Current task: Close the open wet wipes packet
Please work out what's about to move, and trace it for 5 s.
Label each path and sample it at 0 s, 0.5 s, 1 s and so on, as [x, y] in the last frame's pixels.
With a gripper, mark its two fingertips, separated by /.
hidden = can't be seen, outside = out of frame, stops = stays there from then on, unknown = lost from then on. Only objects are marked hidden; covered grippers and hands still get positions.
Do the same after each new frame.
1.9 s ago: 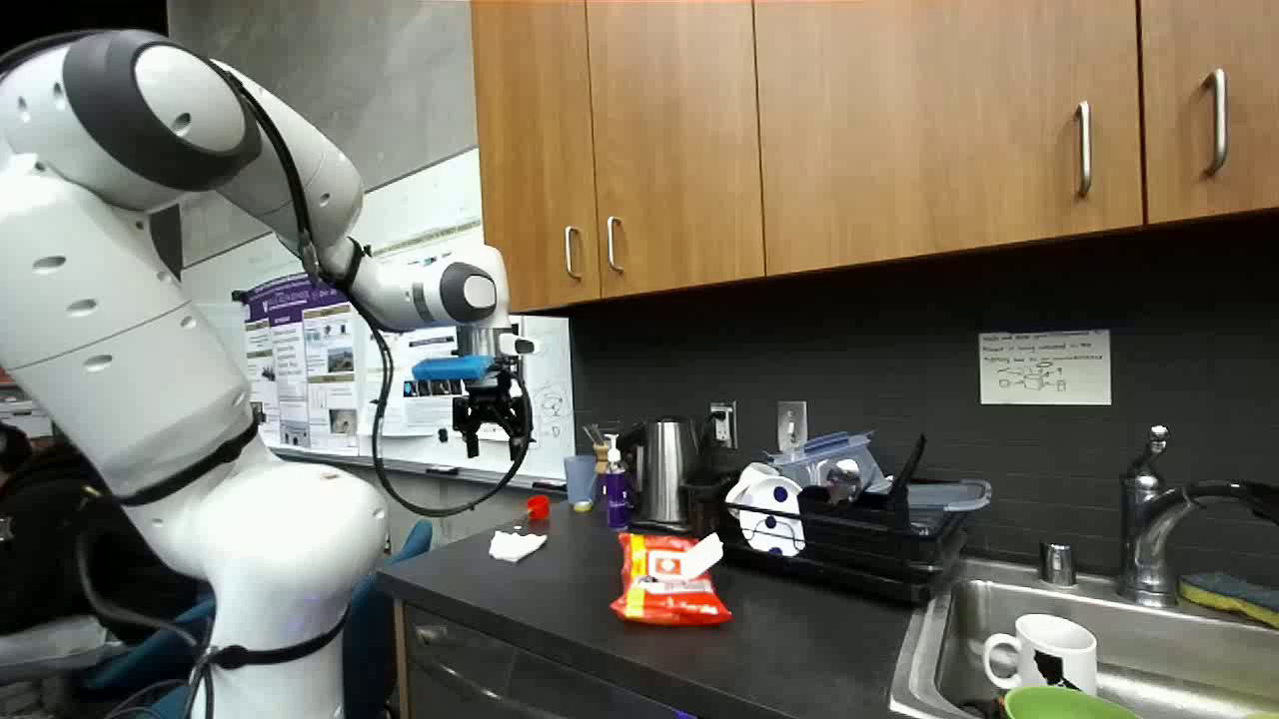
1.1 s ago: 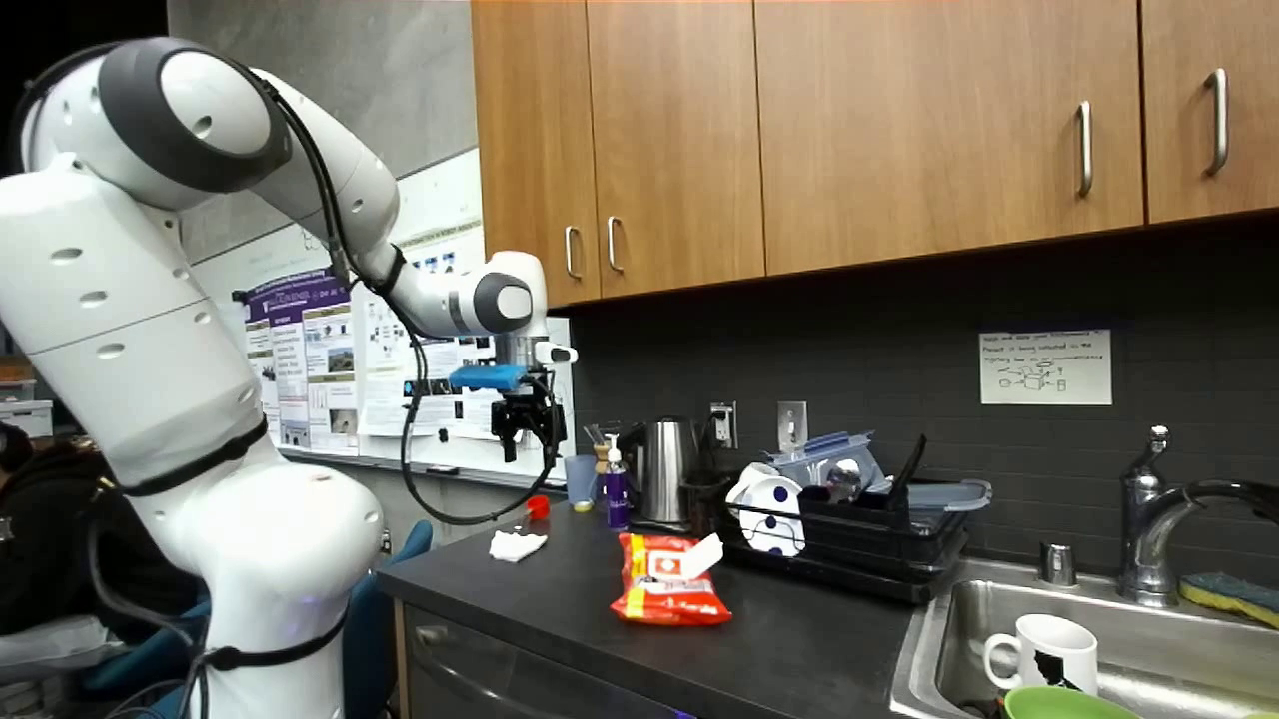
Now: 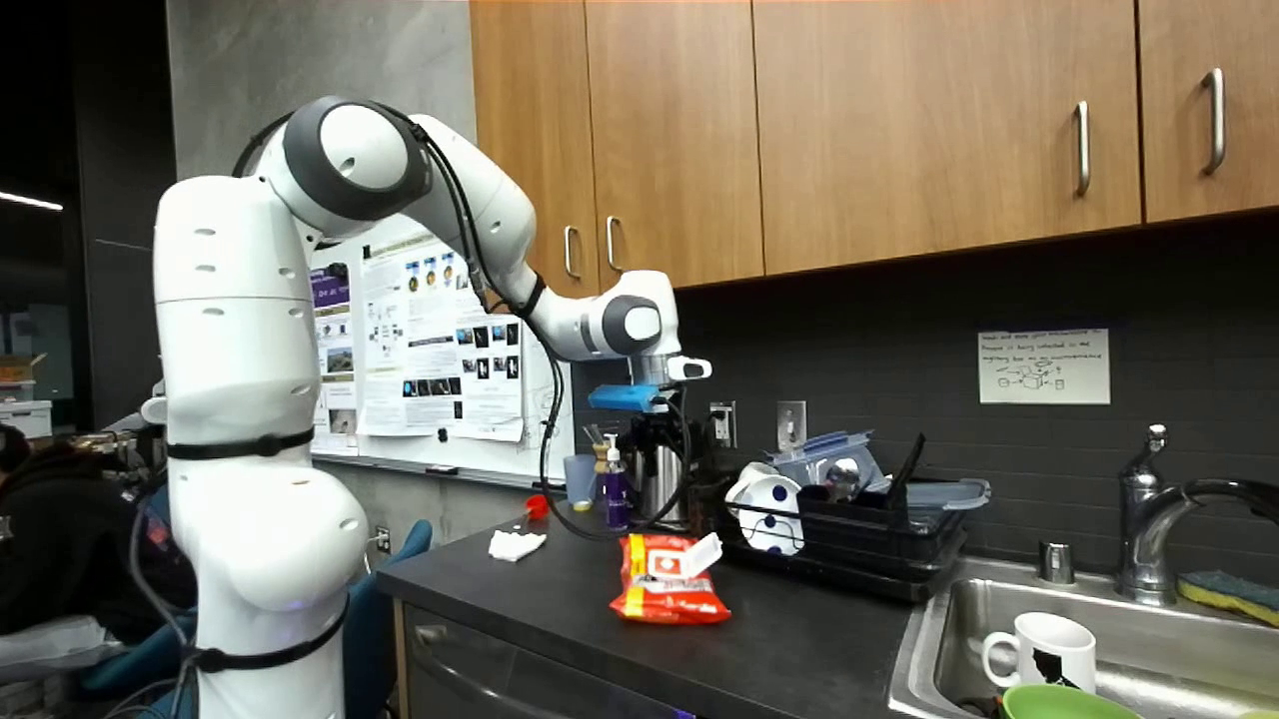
gripper: [689, 485]/[654, 477] [695, 486]/[660, 478] [700, 495]/[666, 487] [712, 514]/[684, 503] [710, 517]/[694, 501] [714, 518]/[699, 502] [722, 529]/[707, 512] [740, 536]/[725, 520] [748, 548]/[734, 530] [750, 559]/[736, 541] [750, 572]/[736, 554]

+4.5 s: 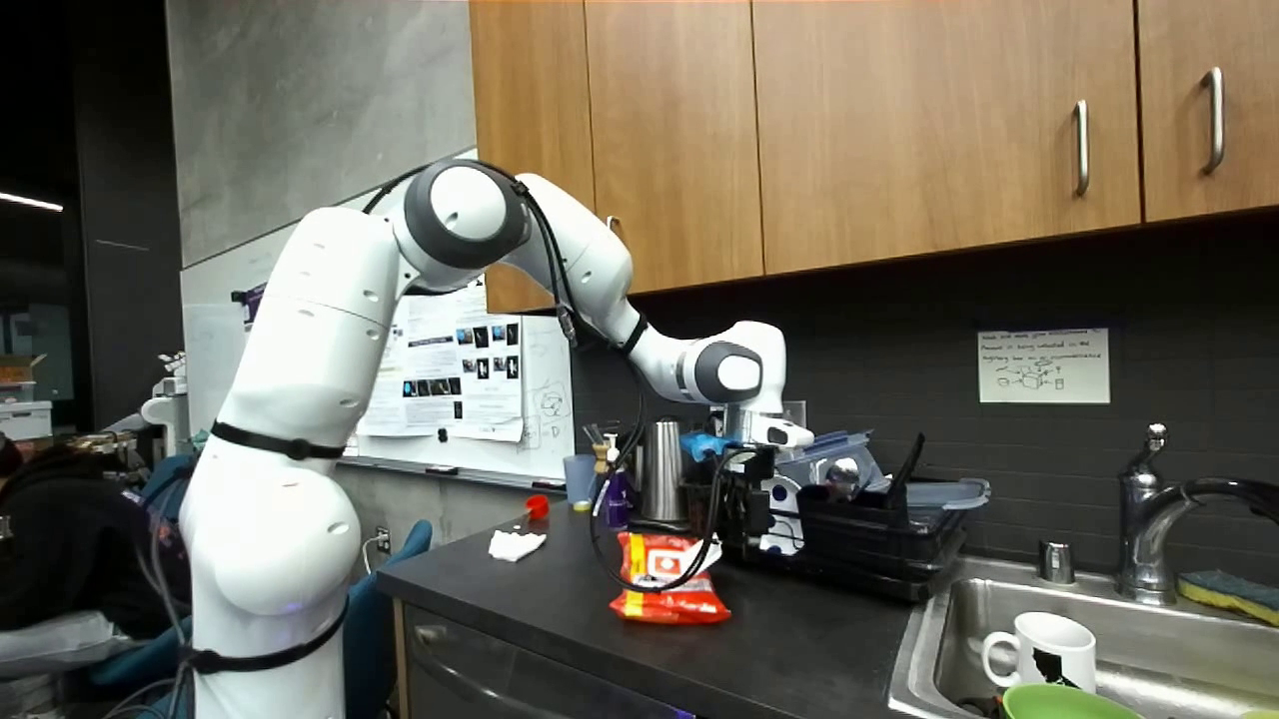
gripper: [750, 560]/[736, 542] [750, 573]/[736, 555] [738, 578]/[723, 561] [726, 581]/[711, 564] [715, 575]/[696, 559] [700, 575]/[679, 558] [686, 579]/[663, 563] stops

